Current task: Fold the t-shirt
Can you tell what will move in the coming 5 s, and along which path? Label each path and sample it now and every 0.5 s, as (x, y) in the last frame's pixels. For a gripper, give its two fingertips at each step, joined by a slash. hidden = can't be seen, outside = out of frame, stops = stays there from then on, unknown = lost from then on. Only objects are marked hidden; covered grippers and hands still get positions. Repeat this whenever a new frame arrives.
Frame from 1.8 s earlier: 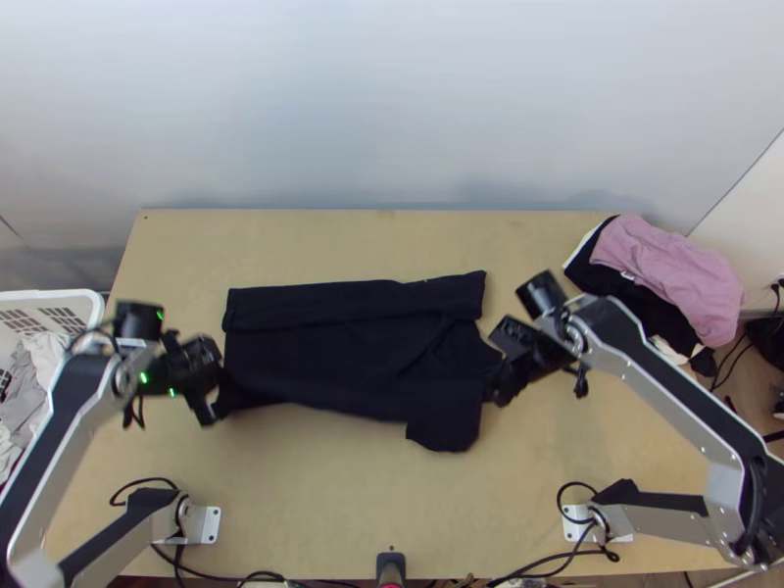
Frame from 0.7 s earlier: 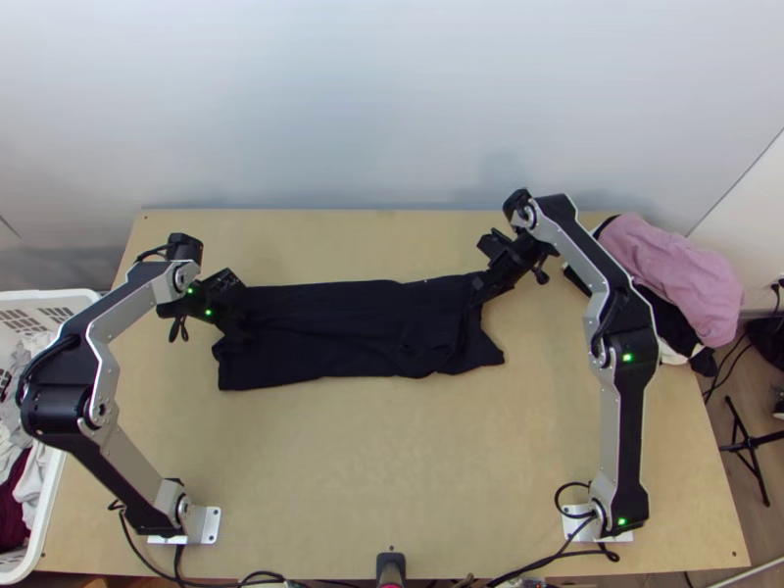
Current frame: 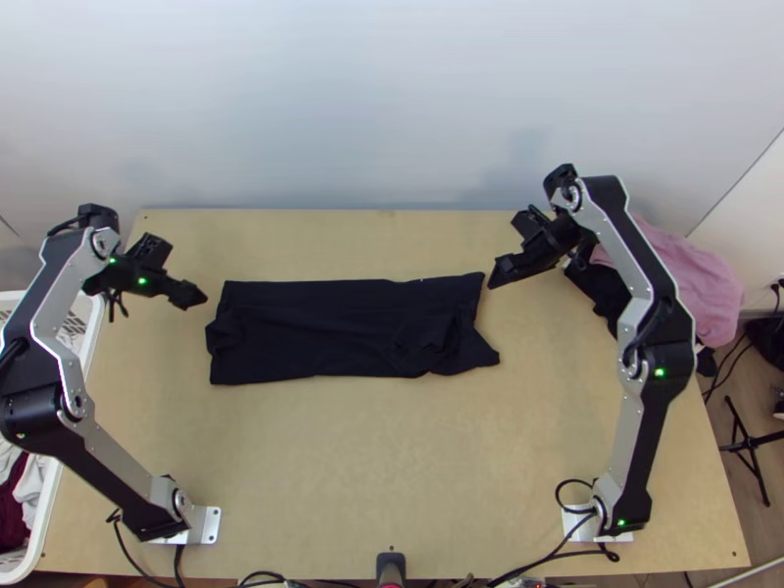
dark navy t-shirt: (353, 328) (353, 328) (353, 328) (353, 328) (354, 328) (355, 328) (362, 325) (381, 317) (414, 321) (420, 326) (423, 326)
robot's left gripper: (180, 290)/(208, 302) (198, 318)/(221, 318) (203, 323)/(222, 317) (212, 330)/(230, 324) (228, 331)/(246, 326) (252, 327)/(254, 326) (248, 303)/(249, 302) (312, 273)/(312, 273) (406, 287)/(407, 287) (460, 321)/(462, 322) (481, 314)/(502, 324)
robot's right gripper: (485, 290)/(512, 280) (476, 299)/(487, 294) (433, 308)/(433, 308) (424, 324)/(424, 324) (427, 335)/(427, 335) (428, 338)/(428, 337) (427, 334)/(427, 334) (430, 328)/(430, 327) (483, 282)/(483, 282) (542, 286)/(543, 286) (546, 300)/(549, 299)

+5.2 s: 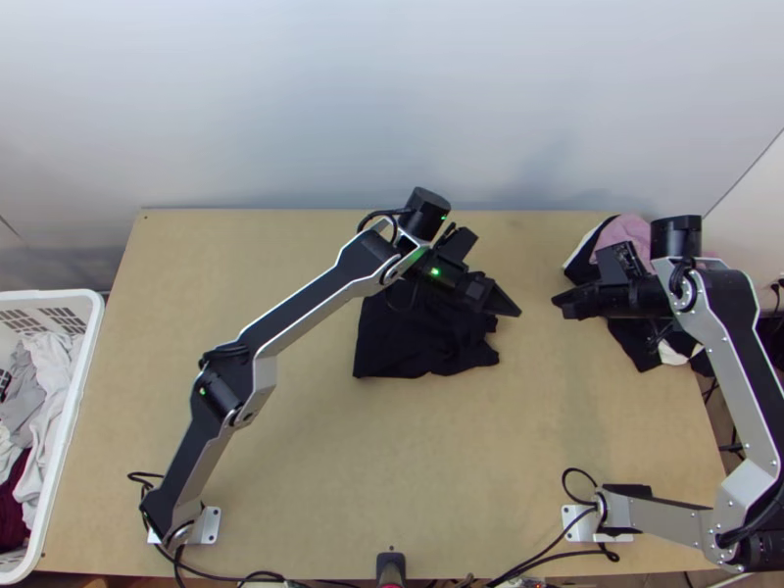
robot's left gripper: (501, 309)/(522, 318) (430, 295)/(452, 306) (372, 294)/(374, 294) (371, 290)/(371, 290) (384, 293)/(384, 293) (385, 314)/(385, 314) (385, 321)/(385, 321) (386, 324)/(387, 324) stops
robot's right gripper: (547, 300)/(551, 299) (544, 304)/(547, 302) (482, 311)/(483, 311) (434, 297)/(434, 297) (413, 306)/(414, 306) (410, 310)/(411, 310) (448, 341)/(448, 341) (463, 329)/(463, 329) (429, 307)/(429, 306) (419, 313)/(420, 313) (454, 345)/(454, 345)

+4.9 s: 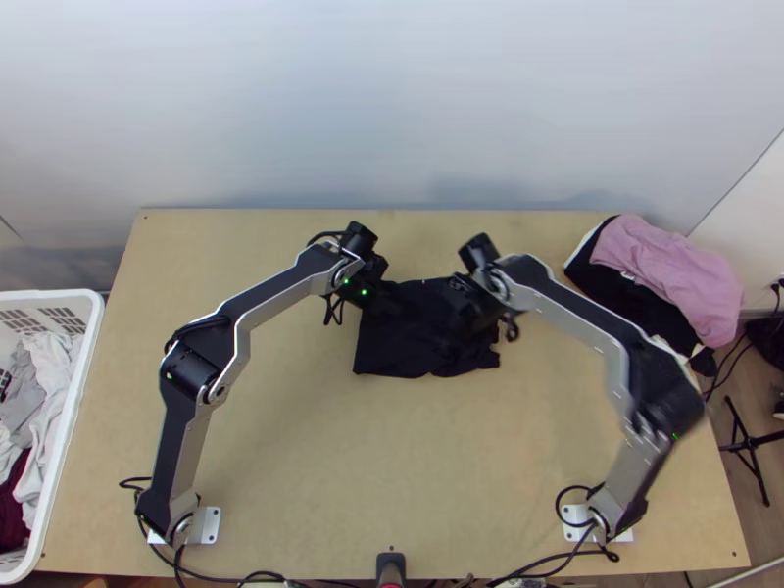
robot's left gripper: (382, 328)/(382, 328) (384, 328)/(385, 328) (385, 329)/(385, 329) (385, 329)/(385, 329) (386, 328)/(386, 328) (385, 329)/(385, 329) (380, 325)/(398, 335) (385, 284)/(410, 292) (334, 283)/(356, 286) (307, 296)/(329, 299) (289, 311)/(312, 313)
robot's right gripper: (444, 338)/(444, 338) (486, 356)/(486, 356) (452, 311)/(452, 311) (431, 309)/(431, 309) (436, 341)/(436, 341) (465, 379)/(465, 378) (478, 373)/(499, 357) (487, 343)/(514, 342) (476, 340)/(501, 343) (444, 346)/(469, 345) (420, 338)/(425, 337)

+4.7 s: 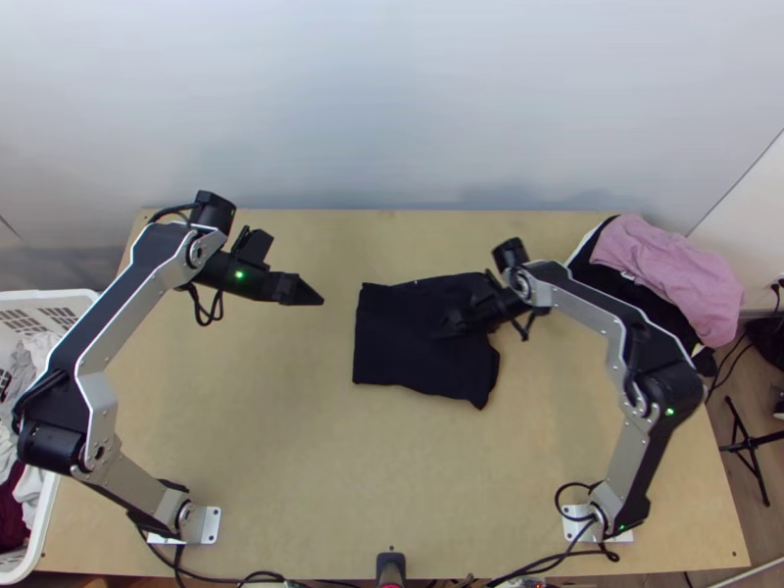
dark navy t-shirt: (426, 336) (419, 317) (432, 273) (496, 209) (586, 186) (639, 209) (662, 251) (670, 262) (674, 266) stops
robot's left gripper: (302, 302)/(325, 305) (282, 312)/(304, 313) (267, 317)/(290, 317) (258, 332)/(280, 333) (258, 349)/(280, 352) (259, 359)/(280, 364) (259, 359)/(279, 367) (259, 366)/(280, 373) (259, 372)/(281, 378) stops
robot's right gripper: (427, 345)/(452, 343) (416, 333)/(418, 333) (421, 254)/(423, 254) (482, 174)/(485, 175) (586, 142)/(589, 144) (655, 163)/(658, 166) (681, 216)/(684, 218) (695, 248)/(697, 250) (681, 266)/(695, 285) (701, 259)/(727, 275) (750, 251)/outside

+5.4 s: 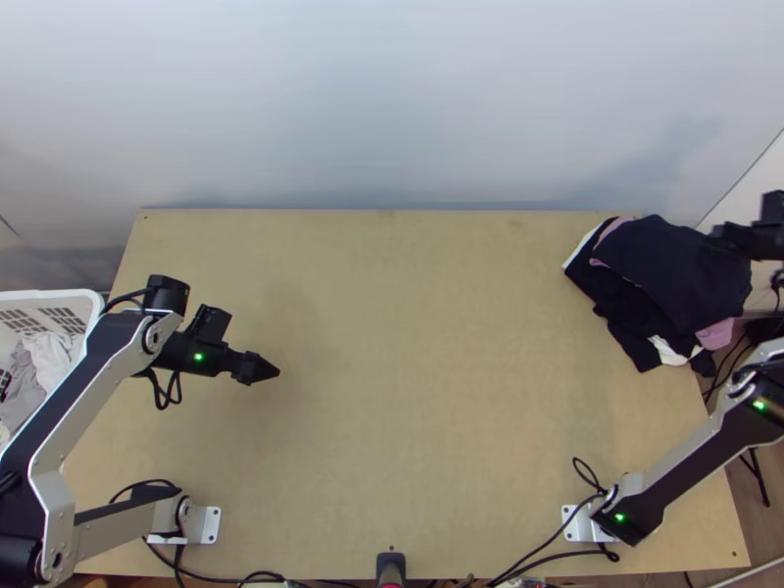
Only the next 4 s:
robot's left gripper: (256, 369)/(281, 377) (249, 376)/(277, 385) (245, 372)/(274, 381) (244, 372)/(274, 381) (240, 367)/(271, 379) (203, 327)/(245, 345) (184, 340)/(232, 358) (178, 346)/(227, 360) (179, 352)/(227, 364)
robot's right gripper: (696, 239)/(709, 242) (667, 240)/(667, 240) (655, 252)/(659, 253) (652, 249)/(687, 259) (674, 207)/(719, 214) (693, 263)/(765, 271) (658, 335)/(728, 345) (602, 346)/(663, 344) (587, 355)/(643, 351)

